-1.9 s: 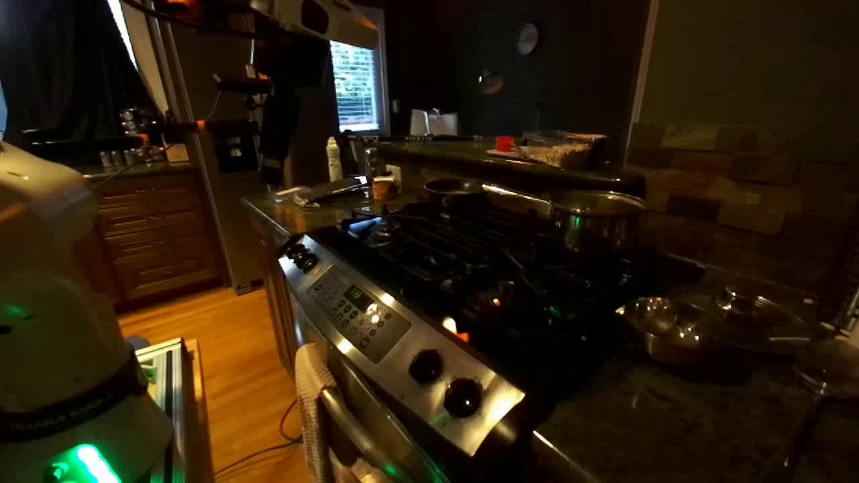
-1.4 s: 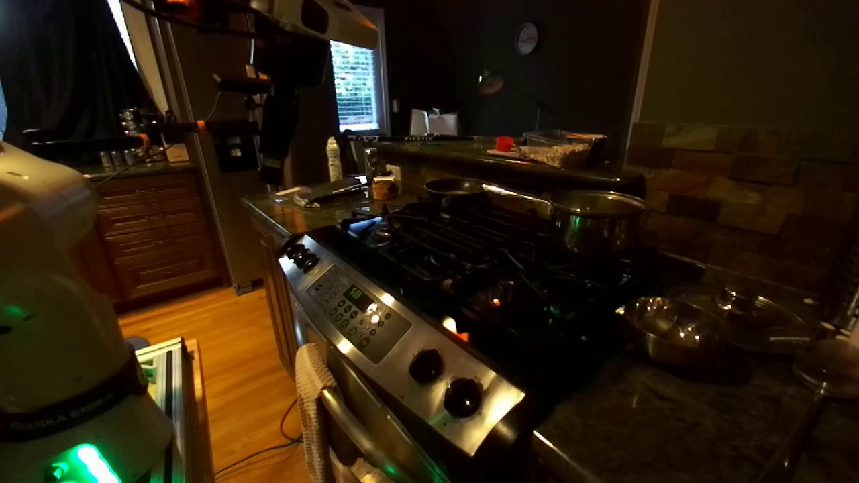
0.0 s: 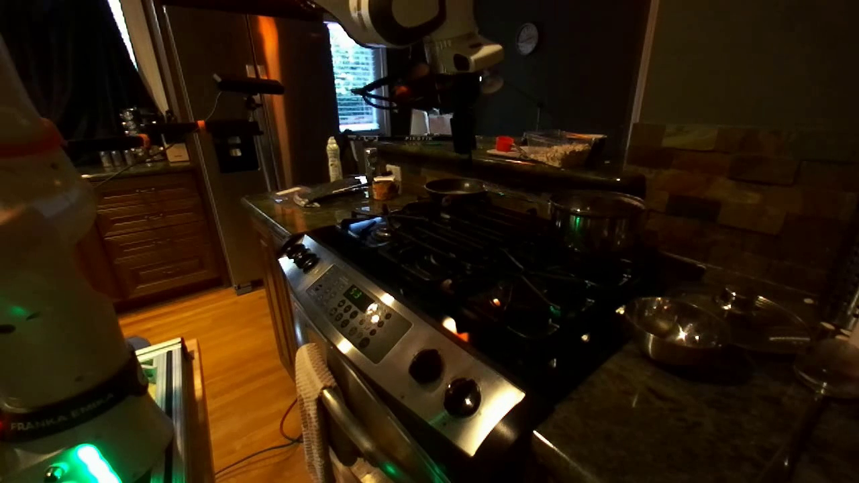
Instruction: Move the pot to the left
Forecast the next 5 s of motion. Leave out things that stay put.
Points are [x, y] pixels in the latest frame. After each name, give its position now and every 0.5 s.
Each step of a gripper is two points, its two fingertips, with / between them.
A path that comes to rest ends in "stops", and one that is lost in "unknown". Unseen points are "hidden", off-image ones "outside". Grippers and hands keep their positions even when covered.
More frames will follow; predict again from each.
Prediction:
stainless steel saucepan: [593, 220] [593, 220] [593, 220] [593, 220] [593, 220] [593, 220] [593, 219] [591, 219] [583, 220] [563, 224] [534, 228]
black robot gripper: [471, 162]/[450, 154] [499, 177]/[475, 168] [511, 180]/[486, 172] [532, 179]/[503, 178] [533, 188]/[509, 189] [536, 199]/[518, 199] [535, 203]/[526, 203] [532, 202]/[526, 203] [524, 202]/[517, 203] [505, 204]/[498, 205] [478, 207]/[471, 207]

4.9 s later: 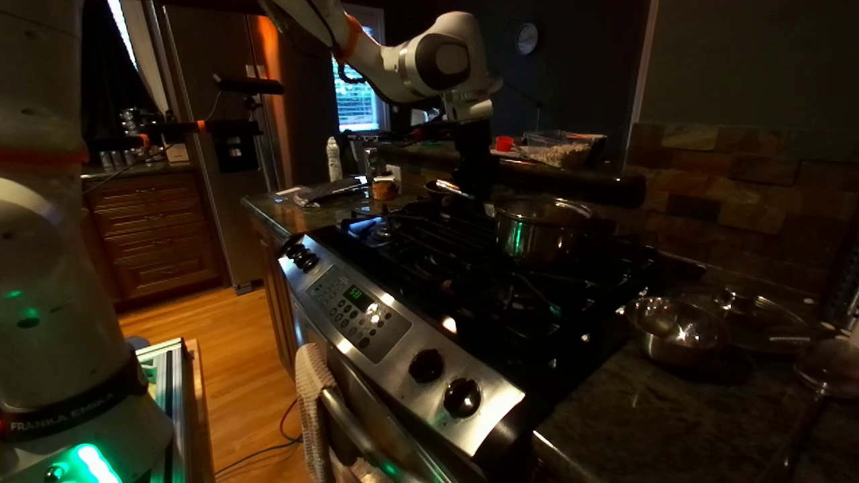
stainless steel saucepan: [537, 228] [519, 228] [509, 227] [487, 222] [465, 217] [448, 216] [435, 215] [417, 213] [405, 212] [405, 212] [398, 209]
black robot gripper: [481, 207]/[474, 207] [462, 208]/[456, 208] [454, 212]/[447, 212] [434, 211]/[428, 210] [415, 209]/[409, 208] [400, 206]/[394, 204] [388, 202]/[383, 200] [371, 202]/[366, 201] [362, 201]/[358, 200] stops

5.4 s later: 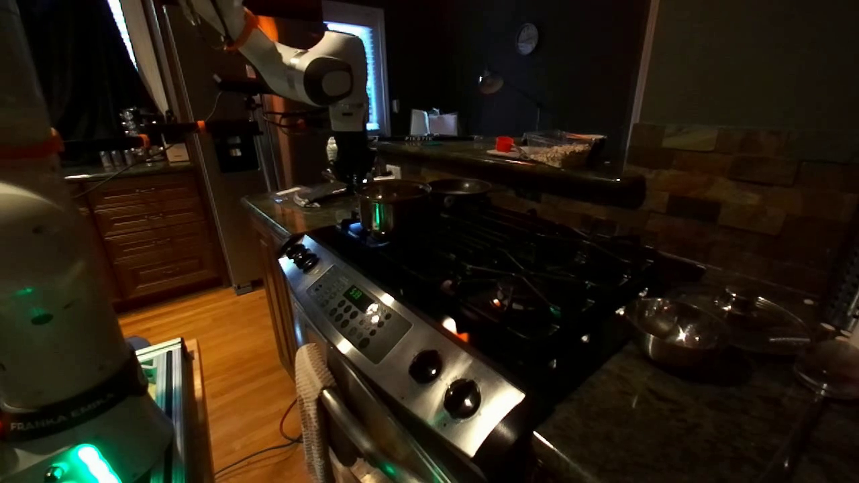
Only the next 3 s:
black robot gripper: [353, 196]/[350, 193] [356, 192]/[353, 189] [357, 190]/[354, 187] [360, 188]/[355, 185] [366, 188]/[347, 184] [364, 167]/[338, 163] [382, 139]/[356, 138]

